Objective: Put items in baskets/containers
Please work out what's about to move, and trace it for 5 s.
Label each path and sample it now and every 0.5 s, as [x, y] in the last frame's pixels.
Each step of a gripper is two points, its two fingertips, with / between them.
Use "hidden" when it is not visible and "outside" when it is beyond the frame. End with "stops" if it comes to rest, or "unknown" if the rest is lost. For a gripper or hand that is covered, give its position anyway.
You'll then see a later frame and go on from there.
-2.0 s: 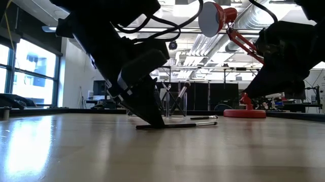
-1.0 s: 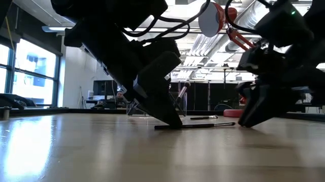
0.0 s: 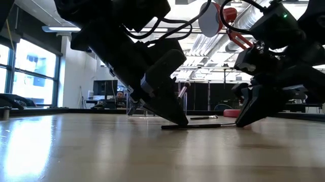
thin black makeup brush: [202, 126] [202, 121] [195, 114] [189, 105] [189, 104] [187, 102] [186, 103] [176, 107] [157, 97] [134, 76] [125, 69]
robot's left gripper: [181, 128]/[181, 128] [185, 122]/[186, 122] [189, 115]/[194, 115] [185, 125]/[189, 124] [196, 106]/[200, 104] [189, 110]/[193, 108] [189, 110]/[190, 110] [186, 112]/[187, 112] [147, 111]/[147, 111] [134, 61]/[134, 60] [136, 67]/[136, 67]
robot's right gripper: [245, 132]/[244, 131] [239, 115]/[239, 115] [233, 107]/[233, 107] [229, 100]/[229, 100] [229, 100]/[229, 100] [225, 96]/[225, 96] [225, 96]/[225, 96] [223, 93]/[221, 94] [249, 77]/[246, 80] [231, 72]/[230, 74] [211, 65]/[212, 67]

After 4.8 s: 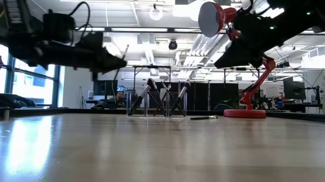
thin black makeup brush: [121, 64] [132, 78] [143, 92] [143, 94] stops
robot's left gripper: [126, 65]/[126, 65] [147, 71]/[147, 71] [153, 78]/[153, 76] [153, 76]/[153, 73] [155, 50]/[155, 47] [154, 60]/[155, 58] [143, 68]/[145, 67] [146, 67]/[147, 66] [154, 63]/[156, 61] [157, 56]/[160, 53] [148, 62]/[152, 59]
robot's right gripper: [216, 65]/[217, 67] [210, 65]/[211, 67] [210, 65]/[212, 68] [210, 65]/[212, 67] [210, 65]/[212, 67] [212, 71]/[214, 73] [215, 81]/[215, 81] [216, 81]/[216, 81] [224, 96]/[224, 96] [232, 105]/[233, 106] [223, 113]/[220, 111]

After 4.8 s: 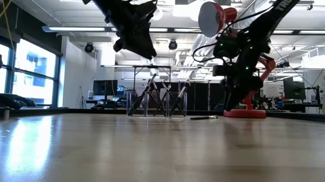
black makeup brush with rounded bristles: [204, 118] [206, 118] [208, 119] [210, 119] [200, 106] [193, 98] [189, 97] [188, 96] stops
robot's left gripper: [152, 58]/[156, 56] [146, 63]/[150, 61] [146, 63]/[149, 61] [151, 58]/[154, 56] [155, 86]/[158, 85] [177, 82]/[180, 81] [172, 93]/[175, 92] [169, 94]/[171, 95] [168, 95]/[170, 95] [161, 98]/[162, 98] [157, 100]/[158, 100]
robot's right gripper: [227, 111]/[225, 110] [215, 117]/[212, 115] [228, 128]/[227, 128] [235, 128]/[234, 127] [228, 119]/[228, 119] [216, 106]/[216, 106] [206, 99]/[206, 99] [206, 97]/[206, 97] [204, 96]/[204, 96] stops

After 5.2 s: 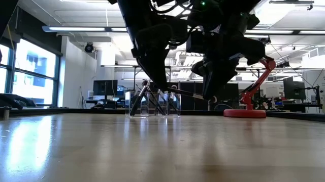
black makeup brush with rounded bristles: [186, 94] [183, 100] [198, 86] [194, 90] [183, 99] [142, 105] [173, 29] [179, 14] [192, 6] [201, 3] [201, 2]
robot's left gripper: [156, 101]/[156, 101] [153, 102]/[153, 102] [159, 97]/[159, 97] [167, 88]/[167, 88] [154, 94]/[154, 94] [122, 103]/[122, 103] [160, 42]/[160, 41] [175, 23]/[175, 22] [182, 11]/[182, 10] [194, 10]/[194, 9] [194, 10]/[194, 9]
robot's right gripper: [203, 94]/[203, 95] [213, 97]/[208, 99] [242, 108]/[236, 111] [196, 89]/[196, 91] [192, 92]/[193, 93] [226, 77]/[227, 79] [214, 43]/[215, 51] [215, 19]/[216, 24] [211, 6]/[212, 17] outside/[205, 6] outside/[204, 8]

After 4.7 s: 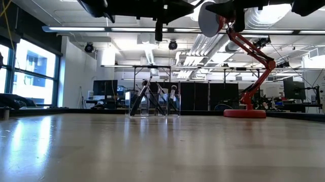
black makeup brush with rounded bristles: [202, 2] [201, 2] [201, 3] [201, 3] [202, 8] [203, 13] [202, 16] [202, 19] [201, 22] [199, 27] [187, 32]
robot's left gripper: [194, 10]/[194, 10] [194, 9]/[194, 8] [194, 11]/[195, 11] [195, 11]/[195, 10] [196, 15]/[198, 4] [213, 16]/[215, 4] [211, 20]/[214, 8] [211, 20]/[213, 13] [211, 21]/[211, 19] [207, 30]/[208, 28] [200, 36]/[201, 35]
robot's right gripper: outside/[206, 6] outside/[202, 7] outside/[201, 2] outside [199, 2]/[199, 3] [199, 3]/[198, 5] [198, 7]/[198, 8] [199, 7]/[198, 9] [198, 7]/[198, 10] [209, 7]/[207, 18] [227, 36]/[227, 46]

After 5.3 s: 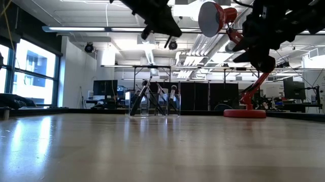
black makeup brush with rounded bristles: [173, 32] [150, 34] [158, 49] [169, 67] [171, 80] [170, 91] [170, 100] stops
robot's left gripper: [181, 37]/[182, 36] [157, 48]/[157, 47] [162, 52]/[163, 52] [176, 70]/[176, 70] [178, 78]/[178, 77] [177, 79]/[178, 77] [175, 52]/[176, 51] [188, 33]/[188, 33] [199, 29]/[199, 29] [201, 25]/[201, 25] [202, 23]/[202, 23]
robot's right gripper: [233, 49]/[233, 59] [229, 57]/[231, 65] [227, 59]/[232, 63] [226, 69]/[231, 73] [226, 71]/[232, 74] [225, 68]/[230, 72] [224, 68]/[230, 72] [221, 69]/[222, 69] [235, 53]/[235, 53] [258, 46]/[258, 46] [266, 28]/[266, 28]

